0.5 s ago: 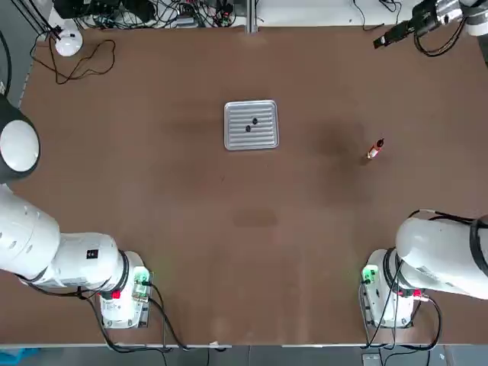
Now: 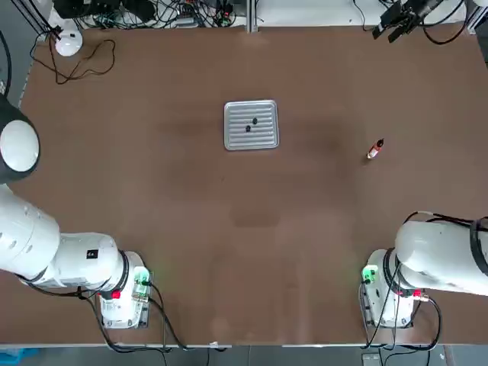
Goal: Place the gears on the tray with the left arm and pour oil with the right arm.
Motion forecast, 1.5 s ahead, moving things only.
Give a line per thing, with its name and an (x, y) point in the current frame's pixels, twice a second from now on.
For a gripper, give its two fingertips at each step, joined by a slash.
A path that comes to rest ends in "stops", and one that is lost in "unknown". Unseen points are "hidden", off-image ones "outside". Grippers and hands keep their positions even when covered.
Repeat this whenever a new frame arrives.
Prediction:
right gripper: (374, 37)/(390, 42) (386, 27)/(409, 30) (400, 22)/(426, 23) (405, 21)/(432, 22)

